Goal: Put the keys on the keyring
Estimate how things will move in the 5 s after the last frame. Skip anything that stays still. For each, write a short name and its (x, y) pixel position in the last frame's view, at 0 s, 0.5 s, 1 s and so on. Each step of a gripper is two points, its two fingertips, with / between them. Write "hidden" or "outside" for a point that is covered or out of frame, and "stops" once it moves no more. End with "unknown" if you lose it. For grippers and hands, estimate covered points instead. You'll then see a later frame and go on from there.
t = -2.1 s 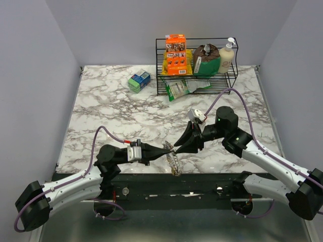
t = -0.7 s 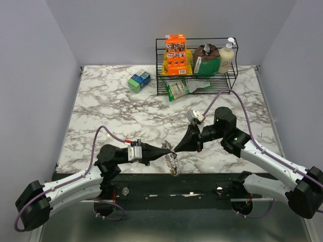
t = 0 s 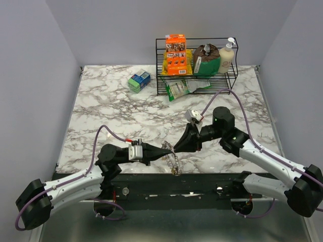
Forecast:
robot's left gripper: (172, 151)/(172, 151) (171, 151)/(171, 151) (172, 152)/(172, 152) (172, 151)/(172, 151) (172, 152)/(172, 152) (173, 148)/(173, 154) (171, 138)/(173, 148) (170, 144)/(172, 153) (173, 145)/(174, 151) (174, 148)/(174, 148) (174, 149)/(174, 149)
robot's right gripper: (175, 151)/(174, 148) (179, 153)/(176, 141) (177, 153)/(174, 144) (175, 153)/(173, 146) (173, 150)/(173, 150) (173, 150)/(173, 150) (174, 149)/(174, 149) stops

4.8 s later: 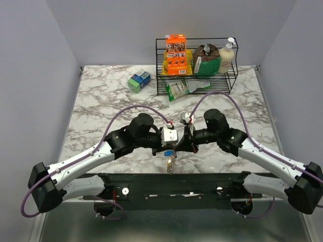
robot's right gripper: (175, 149)/(175, 149) (175, 149)/(175, 141) (176, 151)/(177, 142) (177, 154)/(176, 144) (175, 152)/(175, 148) (175, 151)/(175, 150) (175, 151)/(175, 151) (175, 153)/(175, 153) (175, 154)/(175, 154) (174, 155)/(174, 155) (178, 159)/(177, 149)

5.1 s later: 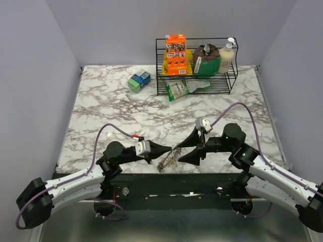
metal keyring disc with tagged keys: (169, 158) (170, 158) (170, 158) (169, 159) (168, 160) (168, 161) (169, 160) (170, 159) (172, 162) (175, 161) (175, 161)
robot's left gripper: (172, 148)/(172, 148) (172, 148)/(172, 148) (172, 148)/(172, 148) (172, 148)/(172, 148) (172, 148)/(172, 148) (172, 148)/(172, 148) (172, 148)/(172, 148) (172, 149)/(172, 149) (172, 150)/(172, 154) (173, 144)/(175, 155) (174, 145)/(175, 156)
robot's right gripper: (178, 159)/(178, 146) (175, 157)/(175, 145) (173, 154)/(174, 145) (173, 149)/(173, 148) (173, 149)/(173, 147) (172, 150)/(173, 145) (172, 149)/(172, 149) (173, 149)/(173, 149) (174, 151)/(174, 151) (177, 152)/(177, 152) (177, 153)/(177, 153)

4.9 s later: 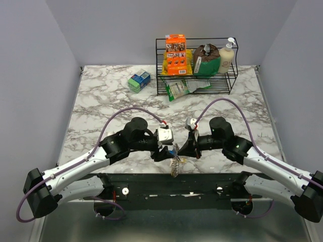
robot's left gripper: (173, 145)/(175, 156) (176, 149)/(177, 152) (177, 148)/(177, 153) (177, 150)/(177, 153) (177, 152)/(177, 152) (177, 153)/(177, 153) (175, 151)/(175, 151) (172, 147)/(172, 147) (171, 148)/(171, 148) (171, 151)/(171, 151) (171, 151)/(171, 151)
robot's right gripper: (177, 153)/(177, 153) (177, 153)/(177, 153) (177, 153)/(177, 153) (177, 153)/(177, 153) (177, 153)/(177, 153) (178, 153)/(179, 147) (179, 151)/(183, 138) (181, 148)/(185, 134) (180, 152)/(181, 138) (179, 154)/(178, 145) (177, 155)/(176, 149)

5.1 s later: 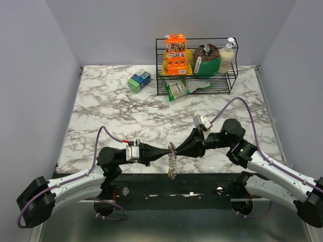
metal keyring disc with tagged keys: (172, 160) (171, 159) (171, 159) (169, 160) (168, 160) (170, 162) (172, 161) (173, 160) (172, 159) (176, 152) (184, 140)
robot's left gripper: (171, 151)/(171, 151) (172, 150)/(172, 150) (172, 150)/(172, 150) (172, 151)/(172, 151) (173, 151)/(173, 151) (173, 152)/(173, 152) (172, 152)/(172, 152) (172, 152)/(172, 152) (172, 150)/(172, 150) (173, 144)/(173, 144) (183, 130)/(183, 130)
robot's right gripper: (175, 153)/(175, 151) (175, 152)/(175, 152) (174, 152)/(174, 152) (173, 152)/(173, 152) (173, 153)/(173, 153) (173, 154)/(172, 152) (176, 155)/(176, 143) (178, 155)/(180, 137) (178, 153)/(181, 136) (180, 152)/(183, 135) (182, 150)/(187, 133)

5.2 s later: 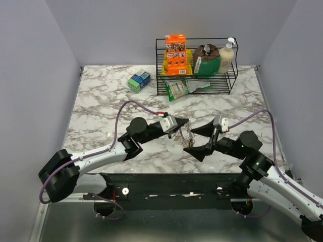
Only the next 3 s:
metal keyring disc with tagged keys: (187, 135) (189, 124) (185, 133) (183, 140) (181, 145) stops
robot's left gripper: (189, 119)/(189, 119) (190, 112)/(190, 112) (185, 131)/(185, 131) (180, 150)/(180, 150) (175, 133)/(184, 147) (156, 120)/(172, 129) (155, 122)/(170, 130)
robot's right gripper: (184, 148)/(190, 131) (192, 142)/(202, 126) (191, 141)/(202, 127) (189, 142)/(199, 128) (188, 142)/(198, 128) (188, 141)/(198, 127) (186, 141)/(196, 128)

